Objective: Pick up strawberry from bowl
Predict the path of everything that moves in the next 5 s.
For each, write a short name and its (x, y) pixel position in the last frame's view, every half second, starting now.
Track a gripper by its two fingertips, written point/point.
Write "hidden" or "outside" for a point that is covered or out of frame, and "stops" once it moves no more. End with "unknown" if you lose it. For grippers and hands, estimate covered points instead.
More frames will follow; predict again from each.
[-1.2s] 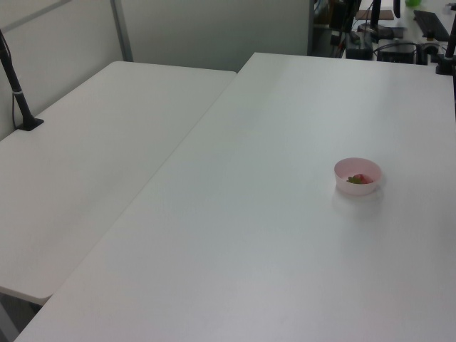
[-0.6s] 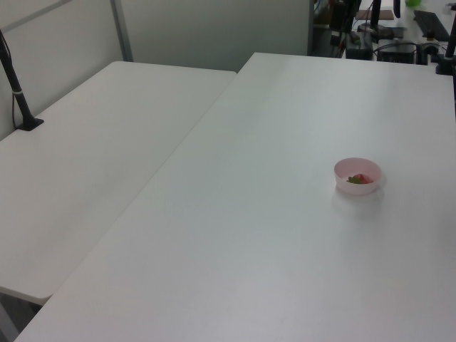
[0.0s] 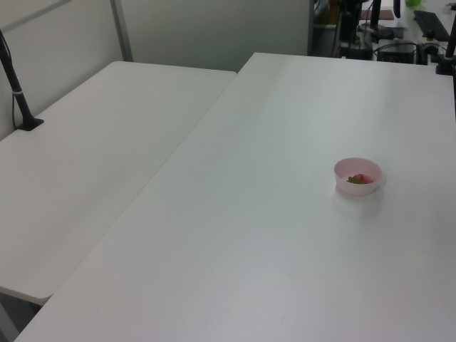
red strawberry with green leaves: (361, 181) (361, 181) (361, 181) (361, 181) (360, 181) (359, 181) (357, 177) (356, 158) (367, 122) (380, 128) (387, 138)
gripper: (351, 44)/(346, 57) (363, 94)/(360, 113) (357, 136)/(357, 156) (352, 149)/(370, 164) (353, 168)/(368, 179) (354, 175)/(368, 184) (354, 178)/(363, 185) (349, 158)/(357, 165) (365, 122)/(371, 128) (386, 122)/(388, 128) (387, 129)/(390, 138)

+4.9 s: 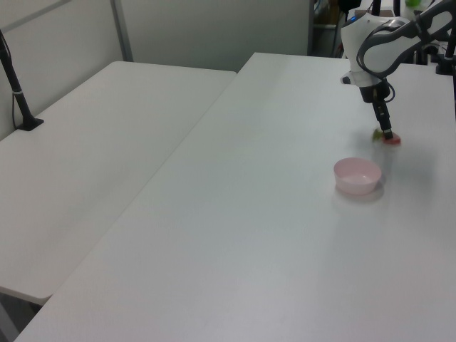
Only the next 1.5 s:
gripper: (388, 131)/(390, 139) (383, 90)/(384, 102) (382, 44)/(374, 57) (363, 35)/(353, 48)

